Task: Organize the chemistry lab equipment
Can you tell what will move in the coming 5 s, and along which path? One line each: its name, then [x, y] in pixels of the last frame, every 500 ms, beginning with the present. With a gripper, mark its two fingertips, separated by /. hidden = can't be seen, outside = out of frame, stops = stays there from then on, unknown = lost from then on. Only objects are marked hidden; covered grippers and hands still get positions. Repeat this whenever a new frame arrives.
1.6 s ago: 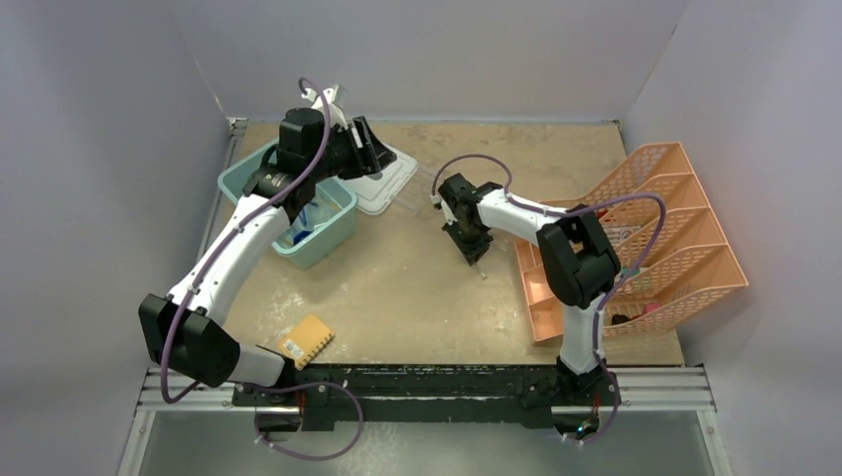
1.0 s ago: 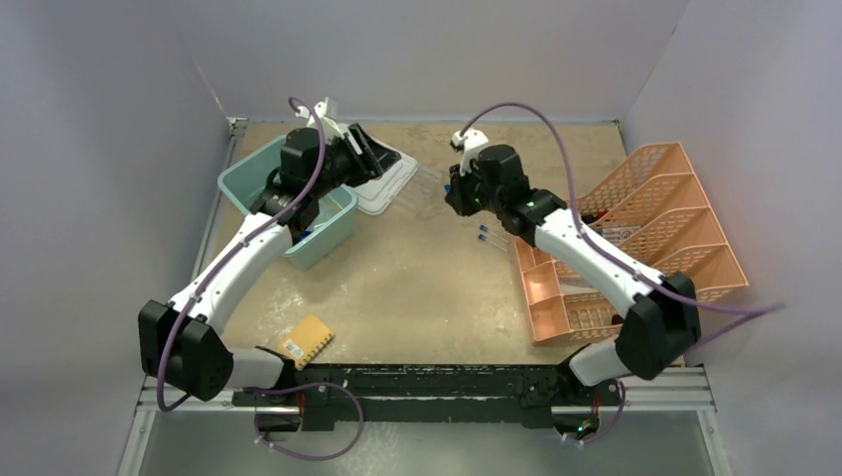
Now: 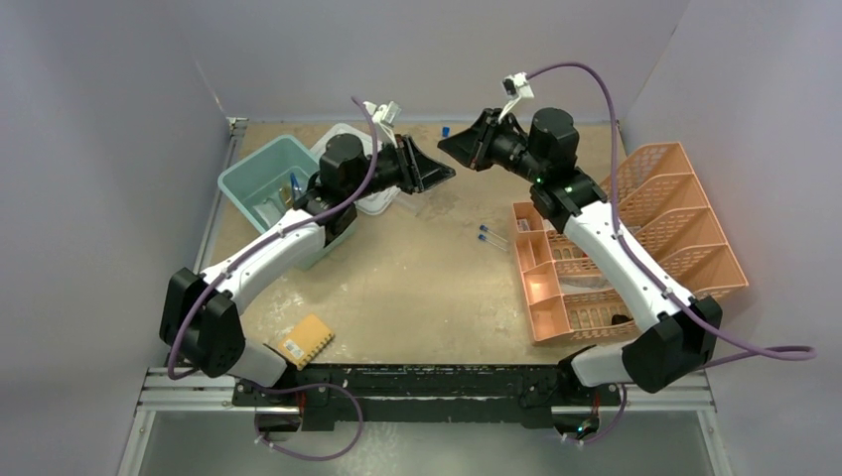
blue-capped test tube: [443, 150] [444, 155] [443, 166] [442, 175] [442, 175] [439, 173] [436, 172] [434, 171] [433, 172] [434, 176] [436, 180]
robot's left gripper: [449, 168]/[454, 169] [458, 175]/[461, 177] [449, 187]/[451, 190] [446, 193]/[448, 197] [434, 177]/[445, 188] [347, 141]/[372, 138] [366, 146]/[389, 145] [376, 159]/[395, 161] stops
robot's right gripper: [441, 142]/[443, 142] [448, 146]/[458, 146] [445, 157]/[448, 157] [443, 166]/[448, 167] [447, 162]/[449, 163] [454, 146]/[457, 146] [436, 165]/[439, 164] [433, 156]/[436, 155] [432, 159]/[435, 158] [434, 164]/[437, 163] [437, 171]/[440, 171]

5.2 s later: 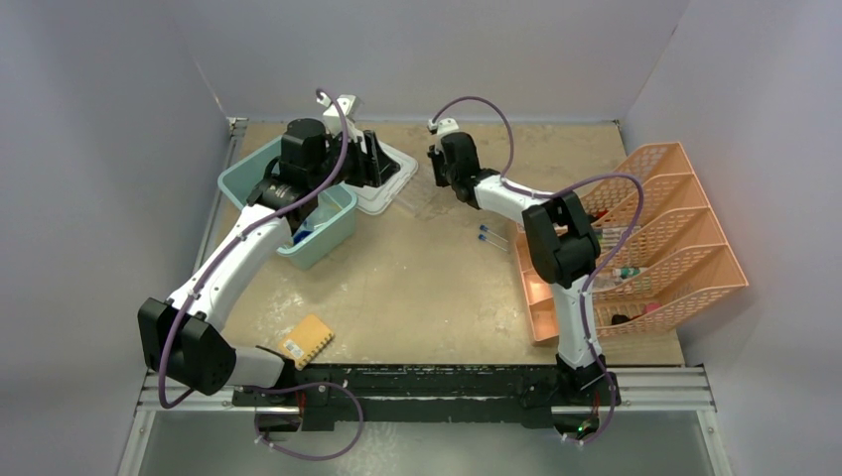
blue-capped test tube: [437, 181] hidden hidden hidden hidden [462, 181] stops
clear test tube rack: [420, 193] [431, 193] [439, 193] stops
robot's left gripper: [381, 161]/[399, 165] [382, 162]/[401, 166] [384, 163]/[402, 167] [384, 163]/[402, 168] [383, 163]/[402, 168] [381, 167]/[402, 171] [382, 172]/[402, 175] [383, 174]/[403, 176] [388, 174]/[408, 177] stops
robot's right gripper: [437, 170]/[440, 169] [453, 170]/[456, 169] [458, 172]/[461, 171] [461, 172]/[464, 172] [454, 176]/[473, 173] [471, 158]/[484, 156] [482, 220]/[493, 218] [483, 230]/[492, 228] [479, 226]/[486, 224] [483, 220]/[485, 219] [482, 208]/[485, 207]

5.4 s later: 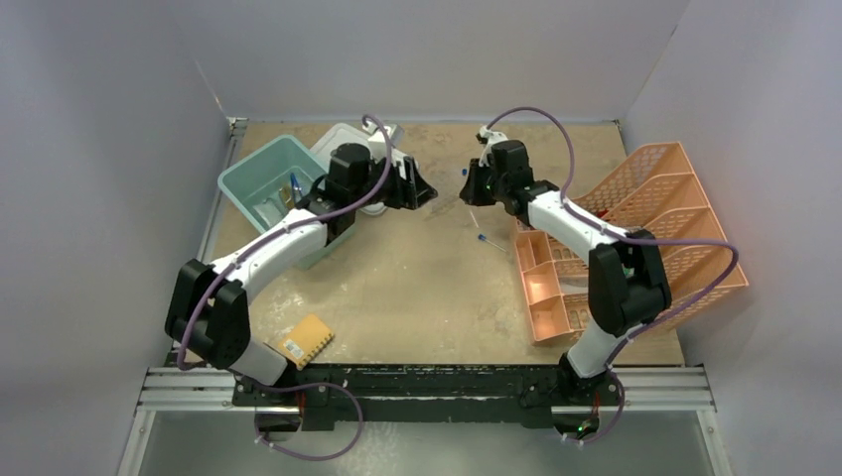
blue-capped test tube: [471, 210] [455, 188] [447, 182] [447, 185] [447, 187] [442, 187] [441, 190] [445, 192] [453, 193] stops
robot's left gripper: [419, 189]/[436, 193] [440, 192]/[455, 192] [437, 196]/[441, 196] [437, 207]/[440, 210] [437, 210]/[441, 212] [426, 206]/[429, 208] [434, 211]/[437, 213] [434, 213]/[437, 216] [424, 204]/[441, 212] [399, 181]/[421, 185] [398, 179]/[420, 182]
robot's right gripper: [462, 194]/[464, 194] [441, 167]/[443, 167] [438, 166]/[445, 172] [436, 162]/[449, 164] [437, 194]/[446, 195] [441, 185]/[451, 185] [435, 186]/[442, 186] [431, 196]/[435, 196] [447, 190]/[449, 190] [458, 169]/[461, 169] [459, 178]/[462, 177]

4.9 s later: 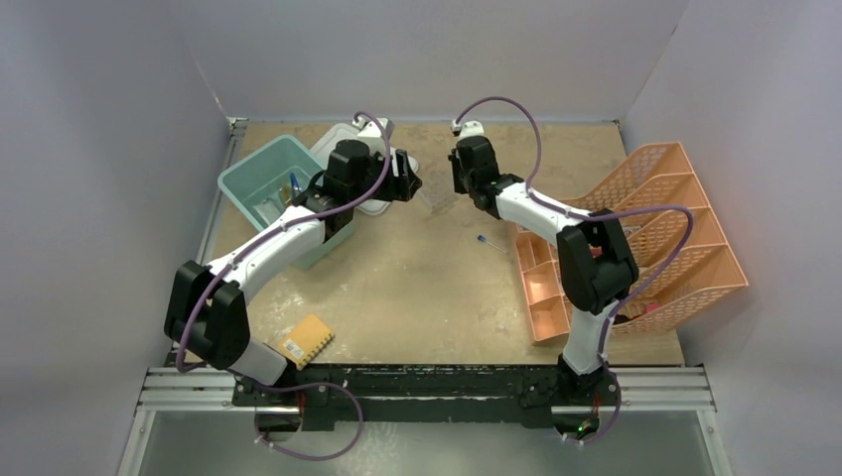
blue-capped test tube: [493, 243] [493, 243] [493, 243] [493, 243] [493, 243] [493, 243] [493, 243] [493, 243] [493, 243] [491, 243] [480, 211]
robot's left gripper: [398, 179]/[420, 182] [398, 178]/[421, 181] [398, 180]/[421, 183] [399, 180]/[422, 184] [401, 183]/[424, 186] [402, 183]/[424, 187] [402, 183]/[424, 187] [402, 181]/[425, 181] [398, 168]/[421, 166] [401, 163]/[424, 160] [402, 175]/[425, 170]
robot's right gripper: [459, 176]/[462, 176] [457, 173]/[460, 173] [456, 175]/[459, 174] [454, 178]/[459, 177] [452, 180]/[464, 178] [456, 178]/[474, 177] [470, 188]/[490, 185] [481, 237]/[494, 234] [485, 245]/[495, 242] [485, 244]/[488, 243] [476, 208]/[479, 208]

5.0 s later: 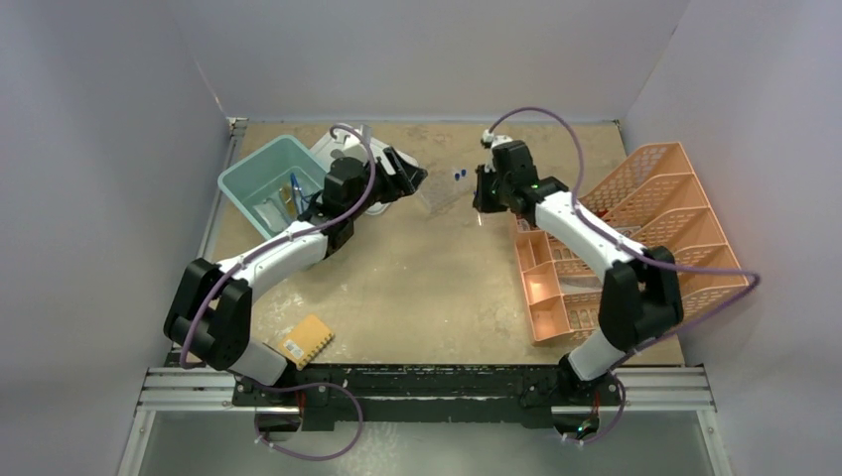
blue-capped test tube: [479, 209] [462, 159] [451, 160] [449, 169] [450, 176] [454, 175] [459, 175] [456, 183] [455, 188] hidden hidden
robot's left gripper: [403, 177]/[425, 171] [435, 182]/[452, 182] [446, 184]/[453, 185] [451, 190]/[453, 190] [445, 199]/[447, 201] [443, 207]/[445, 209] [425, 198]/[439, 206] [392, 185]/[410, 186] [377, 176]/[395, 174] stops
robot's right gripper: [475, 204]/[478, 204] [461, 154]/[463, 154] [448, 156]/[450, 157] [447, 165]/[449, 166] [447, 161]/[461, 167] [451, 177]/[456, 179] [462, 167]/[465, 168] [457, 164]/[461, 163] [458, 168]/[461, 168] [452, 171]/[456, 171] [450, 176]/[453, 176]

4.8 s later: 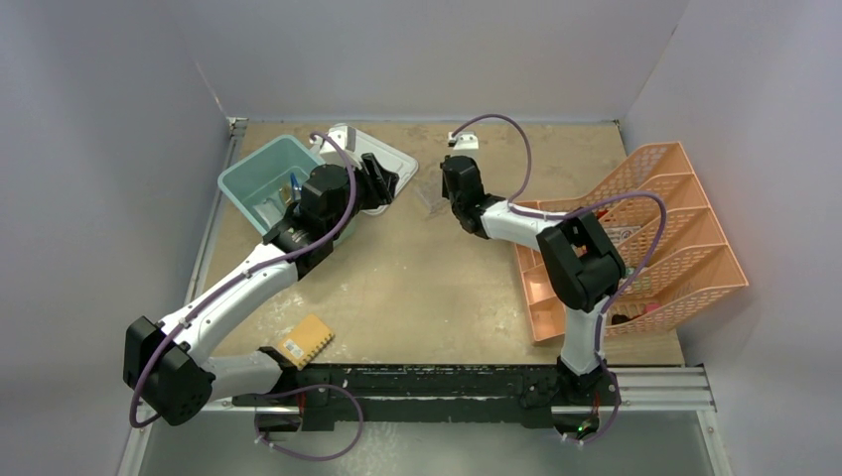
blue-capped test tube: hidden hidden hidden hidden [462, 184] [462, 184] [462, 184] [462, 184] [463, 187] [464, 191] [470, 199]
blue-capped test tube: hidden hidden hidden hidden [455, 187] [455, 187] [455, 187] [455, 187] [457, 190] [459, 195] [464, 204]
blue-capped test tube: hidden hidden hidden hidden [450, 191] [450, 191] [450, 191] [450, 191] [452, 194] [454, 198] [459, 206]
clear test tube rack: [438, 193] [439, 194] [439, 195] [440, 195] [441, 195] [441, 195] [441, 195] [441, 195] [442, 198] [444, 202] [452, 210]
white plastic lid: [364, 168] [364, 168] [364, 168] [364, 168] [364, 168] [364, 168] [364, 168] [364, 168] [369, 175] [375, 185] [381, 194]
robot's left gripper: [378, 176]/[396, 175] [377, 176]/[396, 175] [377, 176]/[396, 175] [377, 176]/[395, 175] [370, 179]/[393, 177] [356, 174]/[379, 168] [357, 177]/[379, 170] [359, 180]/[381, 173] stops
robot's right gripper: [450, 176]/[454, 176] [450, 178]/[453, 178] [446, 181]/[453, 180] [440, 187]/[458, 186] [438, 159]/[459, 158] [407, 147]/[428, 142] [405, 169]/[423, 163] [404, 162]/[422, 155] [412, 169]/[421, 165] [423, 183]/[429, 180] [432, 197]/[437, 194]

